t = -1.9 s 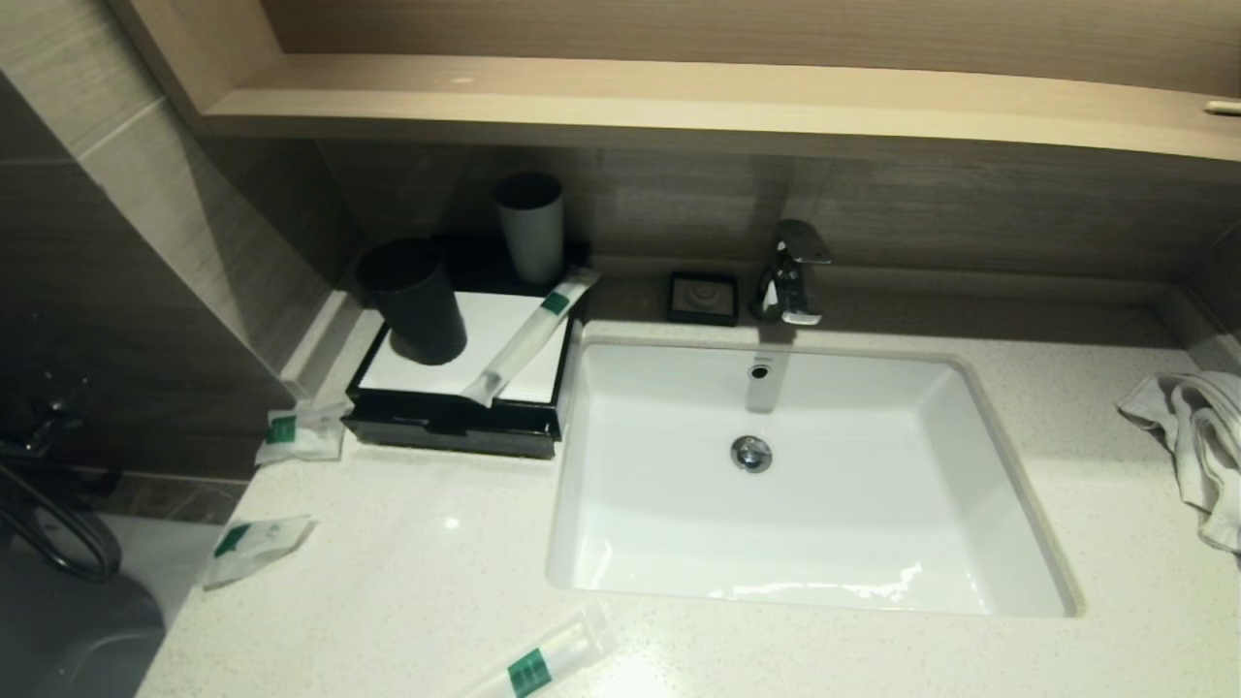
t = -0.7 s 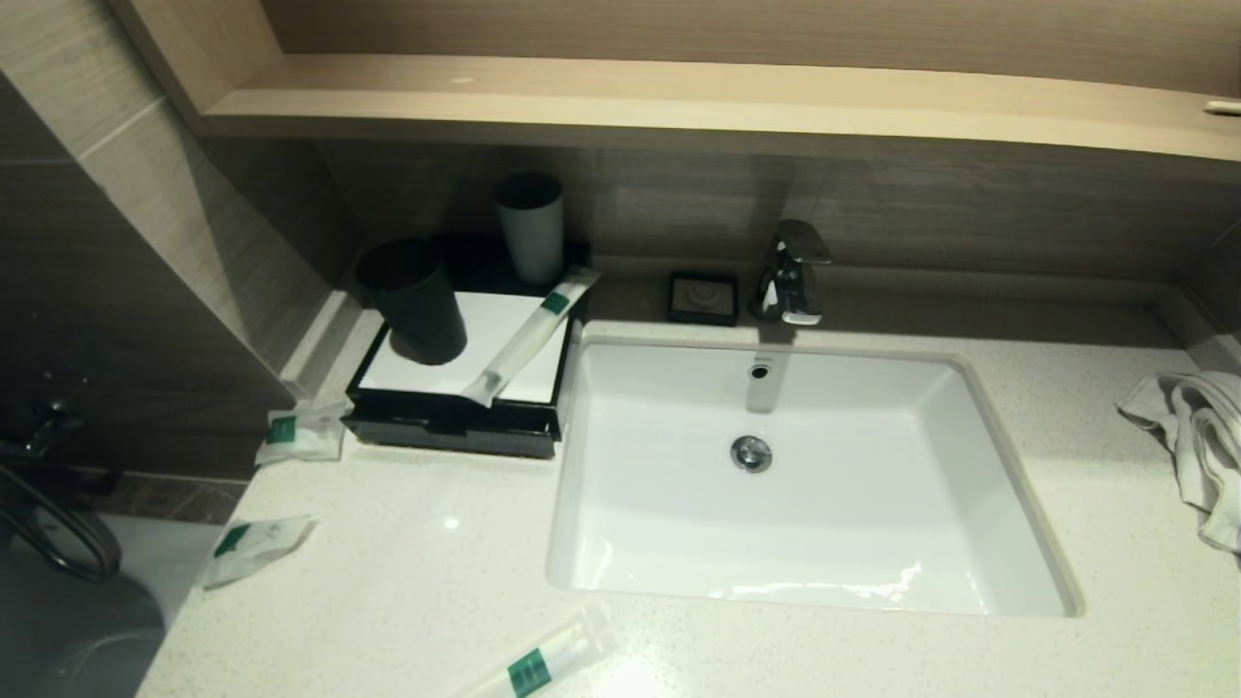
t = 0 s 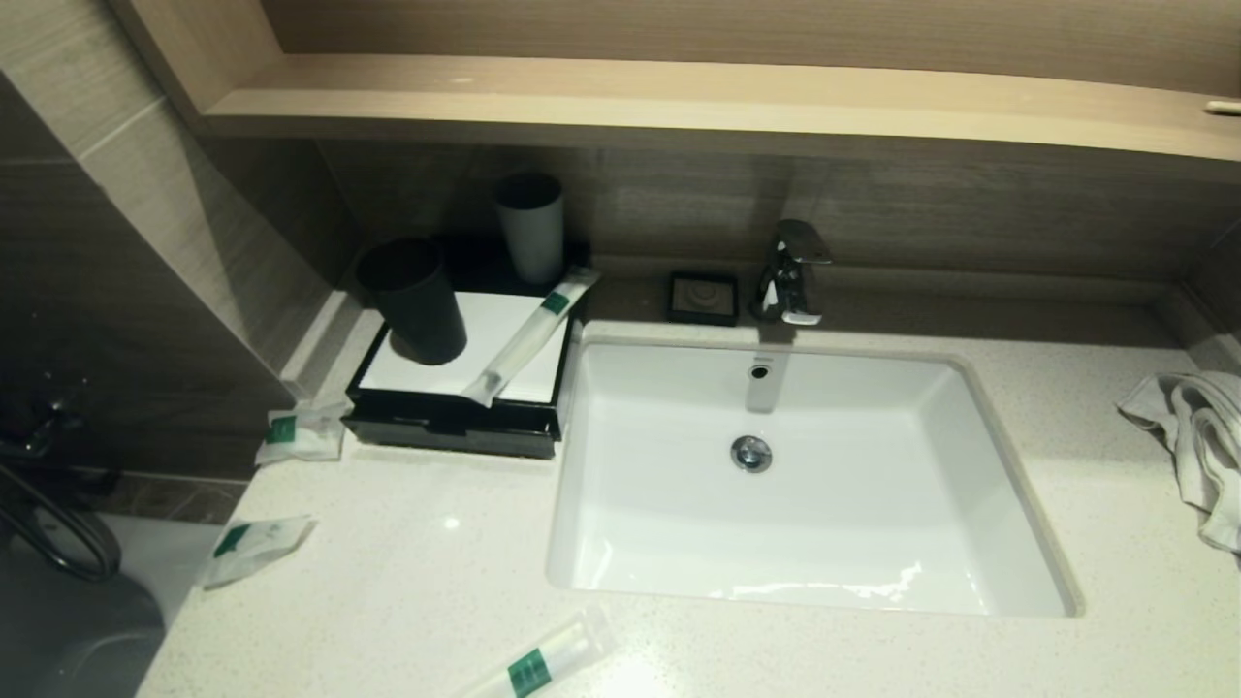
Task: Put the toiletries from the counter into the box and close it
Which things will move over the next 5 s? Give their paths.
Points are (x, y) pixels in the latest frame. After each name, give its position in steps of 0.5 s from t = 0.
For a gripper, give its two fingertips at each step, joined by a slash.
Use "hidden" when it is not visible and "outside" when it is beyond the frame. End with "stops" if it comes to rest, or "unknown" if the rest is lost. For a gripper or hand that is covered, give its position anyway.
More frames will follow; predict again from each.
robot's left gripper: outside outside (34, 486)/(38, 487) (187, 425)/(190, 426) (295, 391)/(298, 392) (331, 368)/(334, 369) (355, 357)/(358, 357) (389, 359)/(392, 360) (396, 365)/(399, 366) (376, 351)/(428, 356) (368, 345)/(451, 353)

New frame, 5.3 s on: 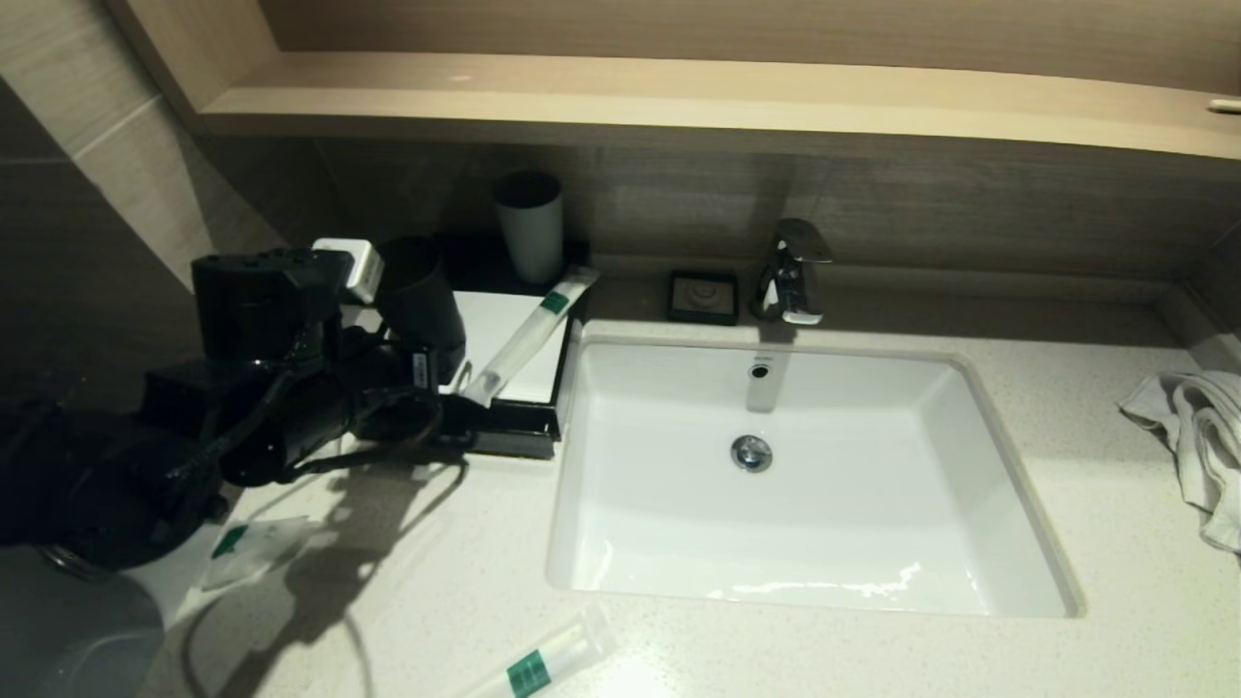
black cup: (411, 301) (411, 301) (411, 301) (411, 301) (411, 301) (411, 301) (412, 299) (413, 297) (412, 284) (410, 269) (413, 255)
robot's left gripper: (371, 339)/(460, 347) (381, 332)/(474, 340) (383, 324)/(478, 330) (385, 325)/(480, 327) (388, 321)/(482, 321) (390, 319)/(483, 319) (389, 317)/(482, 316) (407, 315)/(465, 314) (407, 312)/(463, 311) (399, 291)/(457, 289) (409, 277)/(466, 276)

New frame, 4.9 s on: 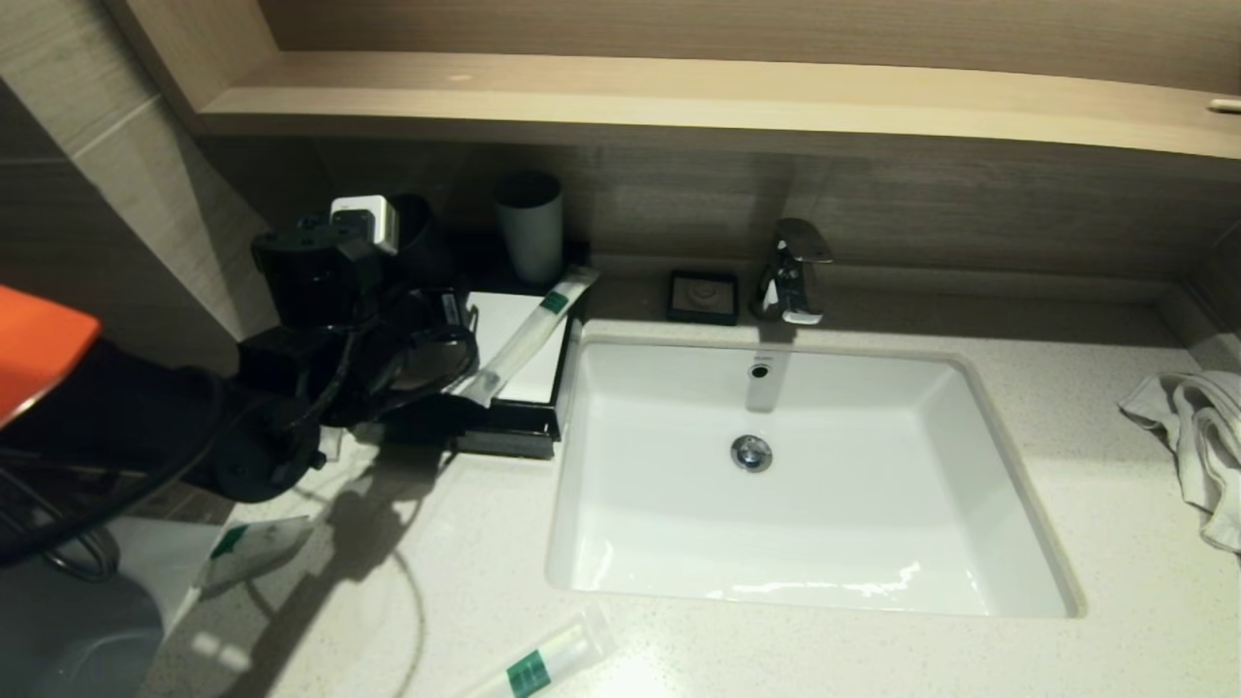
black cup: (409, 258) (424, 247) (431, 235) (427, 229) (425, 223) (425, 219) (428, 217) (432, 218) stops
robot's left gripper: (405, 282)/(462, 280) (416, 270)/(471, 268) (419, 254)/(472, 254) (418, 248)/(470, 248) (412, 241)/(464, 240) (415, 239)/(466, 238) (417, 234)/(467, 233) (422, 235)/(473, 234) (427, 238)/(477, 237) (426, 238)/(477, 237) (415, 236)/(487, 234)

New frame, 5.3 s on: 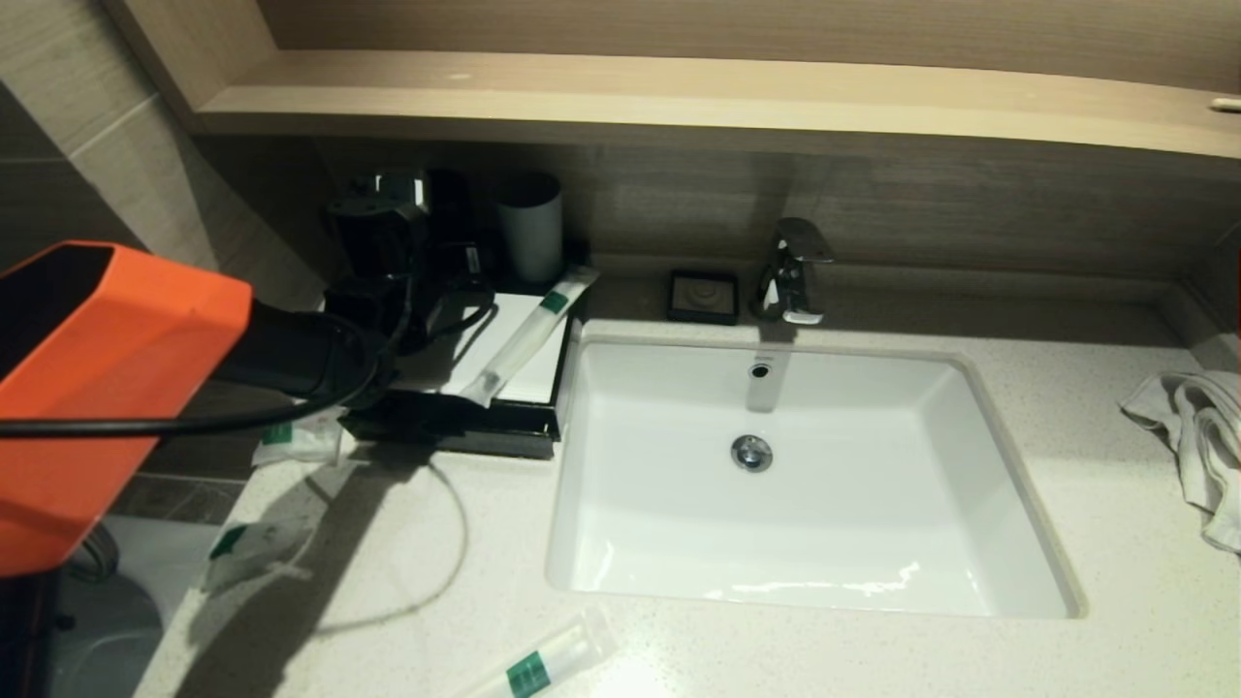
robot's left gripper: (408, 233)/(487, 231) (387, 242)/(475, 241) (352, 252)/(450, 251) (337, 270)/(406, 271) (358, 302)/(361, 302) (349, 333)/(352, 334) (362, 356)/(364, 357) (374, 379)/(376, 379) (404, 405)/(406, 405) (422, 422)/(424, 422) (431, 431)/(434, 432)

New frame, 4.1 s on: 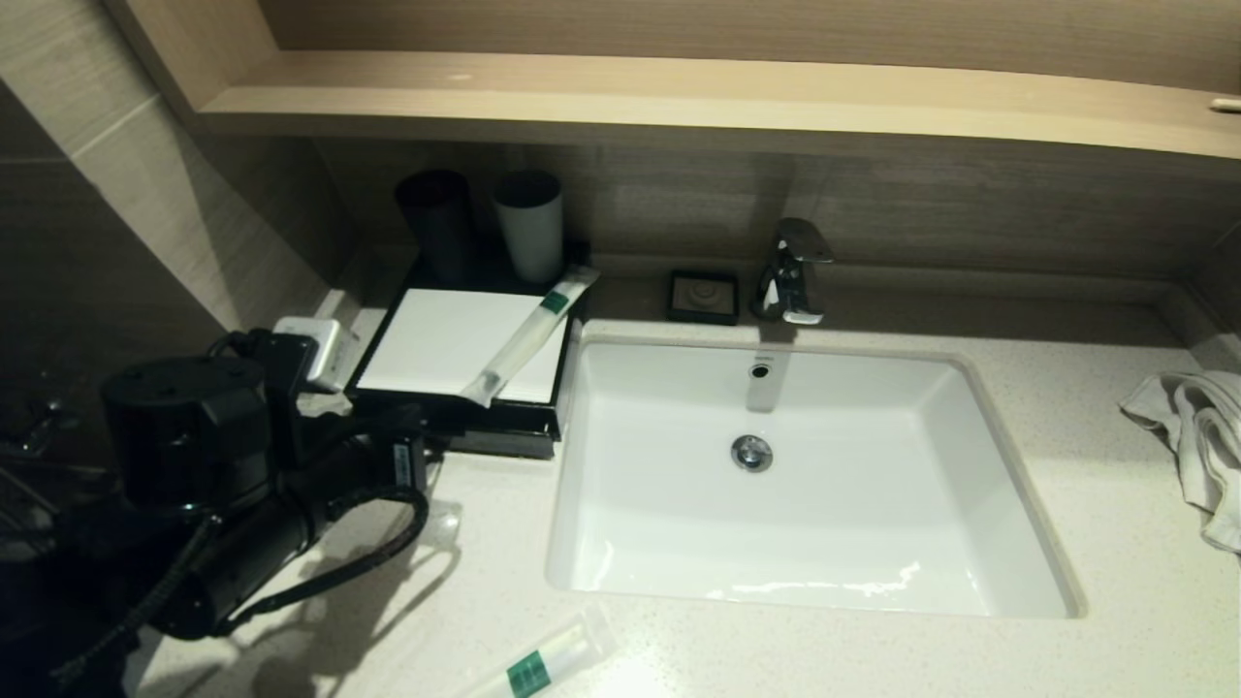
robot's left gripper: (410, 410)/(413, 410) (426, 426)/(429, 426) (432, 432)/(435, 433) (433, 433)/(436, 433) (436, 434)/(438, 435) (437, 432)/(439, 432) (439, 432)/(441, 432) (441, 428)/(443, 428) (444, 423)/(447, 423) stops

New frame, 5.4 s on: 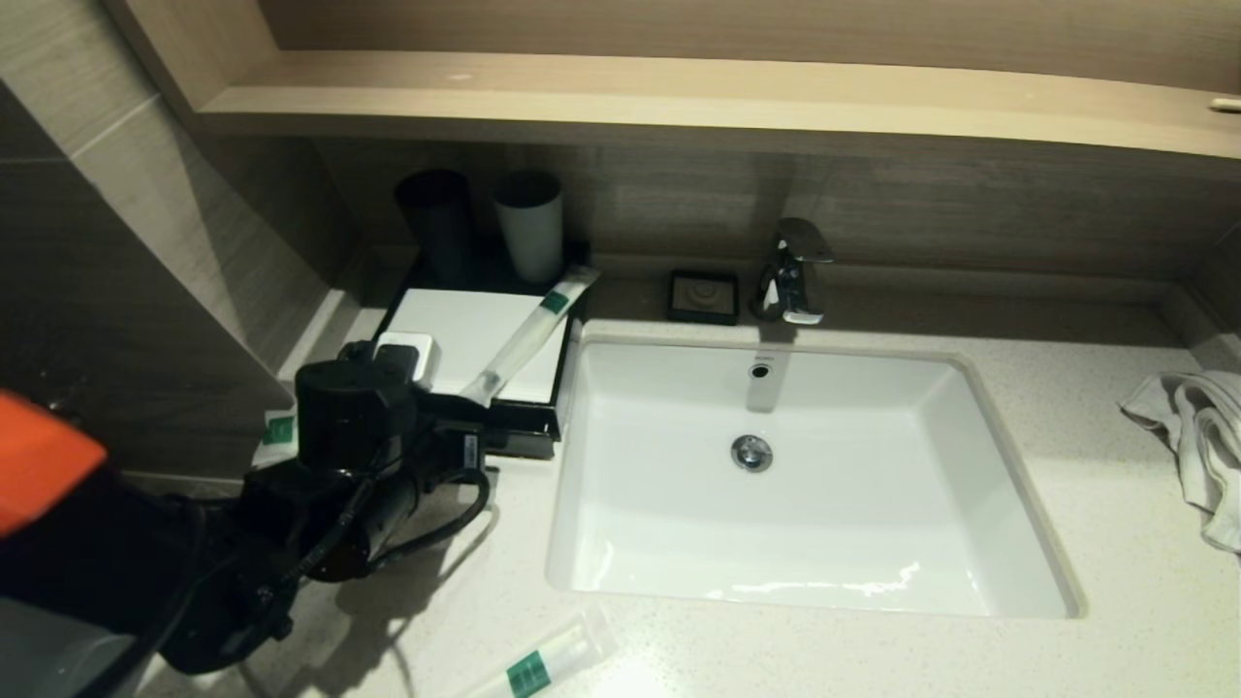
black box drawer: (463, 386) (463, 386) (463, 386) (462, 392) (457, 405) (453, 417) (451, 426) (448, 434) (445, 441) stops
robot's left gripper: (453, 413)/(456, 413) (454, 415)/(456, 415) (451, 418)/(453, 419) (445, 427)/(448, 427) (441, 440)/(444, 440) (438, 448)/(441, 449) (433, 457)/(435, 457) (428, 467)/(431, 467) (422, 473)/(425, 473) (418, 475)/(420, 476) (414, 482)/(416, 483)

